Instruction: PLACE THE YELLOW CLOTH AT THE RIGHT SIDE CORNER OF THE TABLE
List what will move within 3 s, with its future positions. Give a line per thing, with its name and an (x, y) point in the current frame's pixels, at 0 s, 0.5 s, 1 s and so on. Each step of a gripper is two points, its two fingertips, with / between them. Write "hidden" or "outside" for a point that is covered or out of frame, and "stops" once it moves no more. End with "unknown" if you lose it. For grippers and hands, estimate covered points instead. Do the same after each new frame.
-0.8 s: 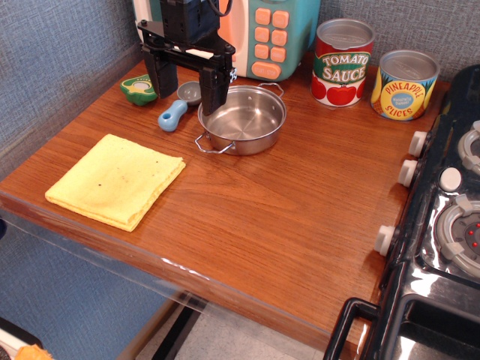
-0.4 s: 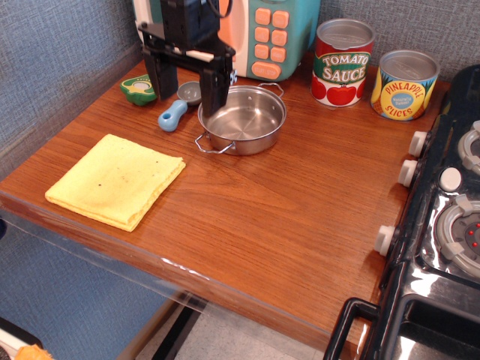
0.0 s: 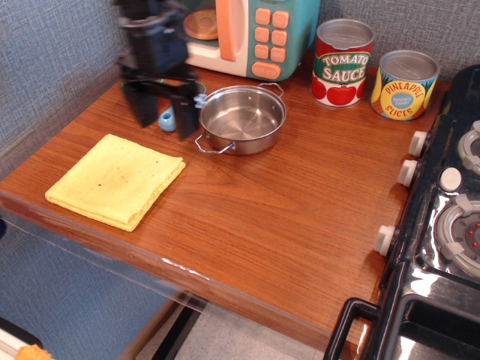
yellow cloth: (115, 182) (115, 182) (115, 182) (115, 182) (131, 188) (192, 215) (254, 243)
black robot gripper: (148, 124)/(185, 137) (106, 152)/(140, 167) (98, 175)/(131, 193) (98, 176)/(132, 196) (113, 182)/(149, 201) (171, 195)/(214, 217) (230, 208)/(279, 232)

